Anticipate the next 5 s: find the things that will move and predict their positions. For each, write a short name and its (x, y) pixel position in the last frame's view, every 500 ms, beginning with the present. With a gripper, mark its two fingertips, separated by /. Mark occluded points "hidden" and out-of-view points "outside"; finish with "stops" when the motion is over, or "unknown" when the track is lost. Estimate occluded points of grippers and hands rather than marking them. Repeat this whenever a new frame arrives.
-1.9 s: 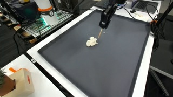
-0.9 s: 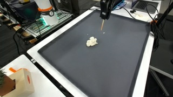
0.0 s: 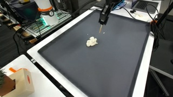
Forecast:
wooden stick: (101, 29) (95, 32) (93, 35) (93, 36) (93, 36) (93, 37) (93, 37) (93, 37) (93, 36) (93, 32) (93, 28)
gripper: (101, 24)/(102, 23) (95, 29)/(96, 28) (93, 33)/(94, 32) (93, 34)/(93, 32) (93, 34)/(93, 33) (93, 34)/(93, 33) (93, 35)/(93, 34) (93, 35)/(93, 34) (93, 34)/(93, 33) (93, 30)/(93, 28) (92, 24)/(92, 23)

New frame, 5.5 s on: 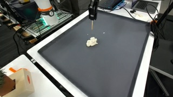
wooden stick: (92, 25) (94, 22) (99, 23) (100, 25) (97, 28) hidden hidden hidden hidden hidden hidden
gripper: (92, 20)/(92, 19) (92, 17)/(93, 16) (99, 19)/(99, 18) (99, 22)/(99, 21) (96, 24)/(96, 22) (95, 26)/(95, 24) (94, 27)/(94, 25) (94, 28)/(94, 26) (95, 29)/(95, 27) (95, 30)/(96, 29) (96, 29)/(97, 28)

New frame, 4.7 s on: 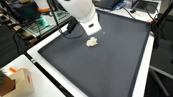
wooden stick: hidden (100, 29) (100, 26) (97, 26) (94, 26) (92, 28) (90, 32) (86, 36) (82, 38) (81, 40) (81, 42)
gripper: (96, 30)/(96, 29) (97, 28)/(98, 26) (97, 24)/(98, 23) (95, 23)/(96, 21) (92, 22)/(93, 21) (92, 22)/(93, 21) (90, 27)/(91, 26) (85, 33)/(87, 32) (82, 34)/(84, 34) (82, 36)/(83, 36) (82, 39)/(84, 39)

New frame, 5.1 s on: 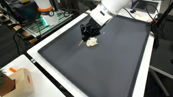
wooden stick: (81, 43) (81, 44) (81, 44) (82, 45) (83, 44) (84, 43) (87, 40) (91, 36) (93, 32) (93, 29) (94, 29)
gripper: (82, 39)/(84, 40) (82, 41)/(84, 41) (83, 41)/(84, 42) (83, 42)/(85, 42) (84, 42)/(85, 41) (84, 40)/(86, 40) (88, 37)/(89, 36) (92, 32)/(93, 32) (93, 28)/(94, 27) (93, 25)/(93, 24) (93, 25)/(94, 23)

